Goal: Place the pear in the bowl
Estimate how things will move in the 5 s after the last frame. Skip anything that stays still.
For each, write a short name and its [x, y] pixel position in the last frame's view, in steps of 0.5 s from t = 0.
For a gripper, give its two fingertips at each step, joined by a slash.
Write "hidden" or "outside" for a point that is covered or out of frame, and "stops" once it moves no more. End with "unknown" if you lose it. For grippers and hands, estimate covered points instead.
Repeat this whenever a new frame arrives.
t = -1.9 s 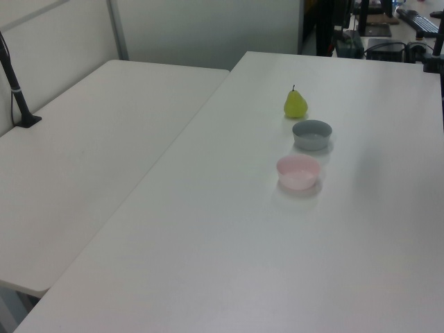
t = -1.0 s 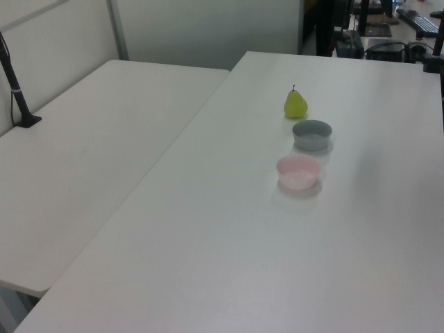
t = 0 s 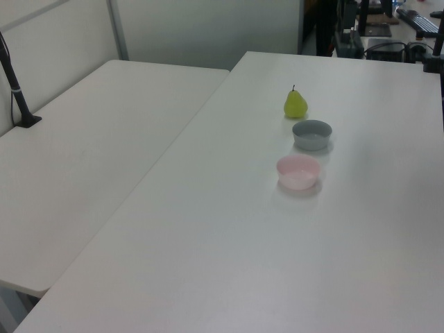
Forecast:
green pear: [296, 105] [296, 105] [296, 105] [296, 105] [296, 105] [296, 105] [296, 105] [295, 105] [298, 96] [309, 75] [322, 51]
gripper: [341, 30]/[344, 41] [333, 28]/[334, 41] [322, 45]/[321, 58] [312, 66]/[308, 79] [305, 81]/[300, 94] [301, 91]/[295, 105] [299, 99]/[293, 112] [296, 102]/[292, 112] [298, 96]/[294, 106] [307, 73]/[305, 82] [325, 47]/[324, 55]

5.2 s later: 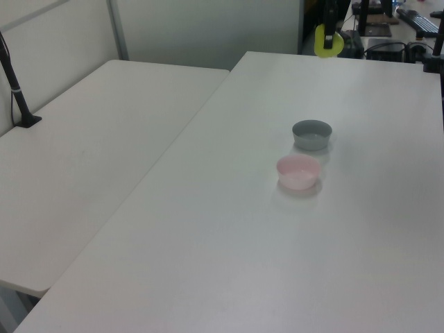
green pear: [328, 42] [327, 46] [318, 77] [303, 127] [294, 151] [296, 161] [298, 164] stops
gripper: [328, 41]/[328, 48] [326, 45]/[328, 52] [317, 76]/[318, 85] [302, 123]/[302, 135] [293, 151]/[292, 163] [295, 159]/[295, 172] [296, 159]/[296, 176] [296, 143]/[293, 160] [312, 96]/[307, 110] [338, 49]/[329, 60] [349, 29]/[342, 40]

